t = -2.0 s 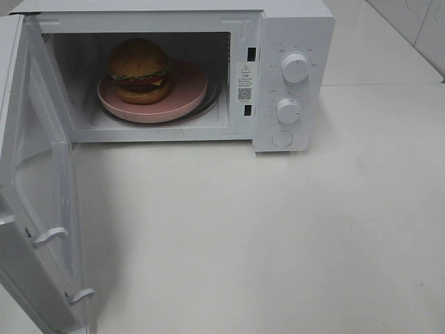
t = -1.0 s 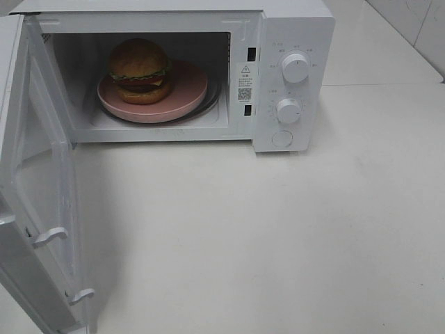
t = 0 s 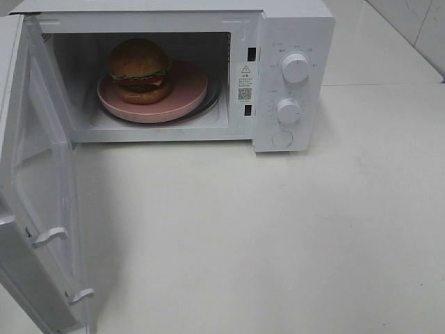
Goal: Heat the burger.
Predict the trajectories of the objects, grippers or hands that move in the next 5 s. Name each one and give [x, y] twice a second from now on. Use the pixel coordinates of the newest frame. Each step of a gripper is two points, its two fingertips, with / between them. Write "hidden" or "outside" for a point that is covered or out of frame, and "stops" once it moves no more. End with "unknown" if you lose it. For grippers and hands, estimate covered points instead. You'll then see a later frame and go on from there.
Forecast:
white microwave door: [38, 178] [38, 178] [38, 178] [38, 178] [38, 178] [38, 178] [38, 178] [39, 178] [73, 157] [130, 104] [141, 94]
left gripper: outside outside outside outside outside outside outside outside outside [133, 122]/[129, 116] [166, 107]/[163, 102]

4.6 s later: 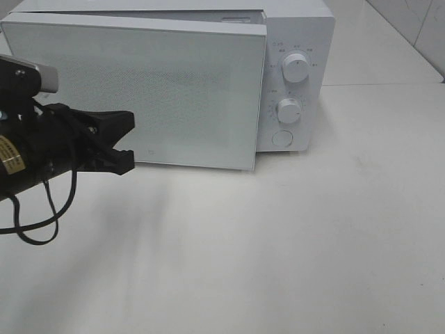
white microwave door: [141, 94] [141, 94] [141, 94] [141, 92] [142, 89] [142, 86] stops
left gripper: [133, 122]/[129, 116] [175, 104]/[171, 99] [195, 90]/[192, 85] [212, 85]/[209, 81] [234, 84]/[231, 80] [247, 82]/[243, 78] [242, 78]/[233, 73] [248, 128]/[247, 109] [252, 214]/[277, 178] [204, 221]/[189, 187] [114, 168]/[58, 140]

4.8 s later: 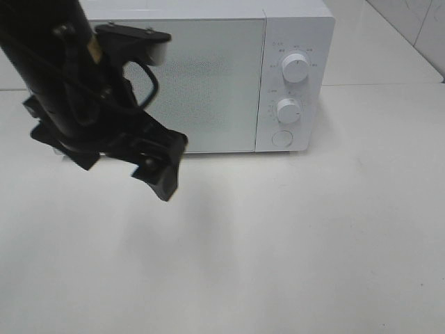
left gripper: [167, 198]/[88, 167] [35, 122]/[15, 100] outside outside outside outside outside outside outside outside outside

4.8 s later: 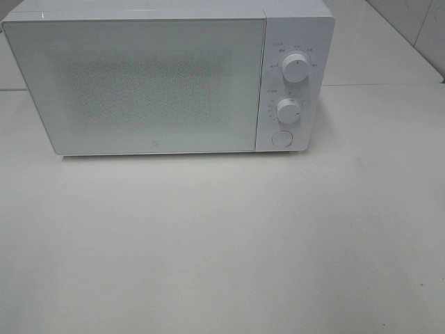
right gripper: outside outside outside [436, 93]/[444, 86] [443, 117]/[444, 111] [424, 127]/[444, 128] [396, 133]/[440, 137] [344, 149]/[412, 152] [315, 136]/[381, 138] [286, 122]/[350, 124] [273, 117]/[333, 119]

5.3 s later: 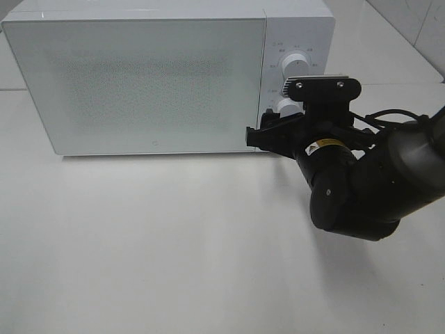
right gripper: [268, 115]/[326, 117] [262, 114]/[316, 116] [265, 113]/[310, 114] [271, 111]/[305, 113] [277, 109]/[300, 112] [281, 105]/[294, 116] [286, 101]/[288, 120] [288, 99]/[285, 122] [286, 99]/[283, 125] [275, 98]/[271, 144] [260, 111]/[271, 156]

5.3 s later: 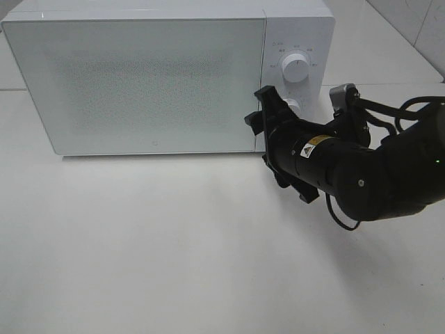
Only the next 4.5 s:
right gripper: [250, 120]/[271, 164] [244, 154]/[285, 175] [264, 170]/[309, 166] [284, 186]/[332, 157] [334, 185]/[385, 154] outside outside outside outside outside

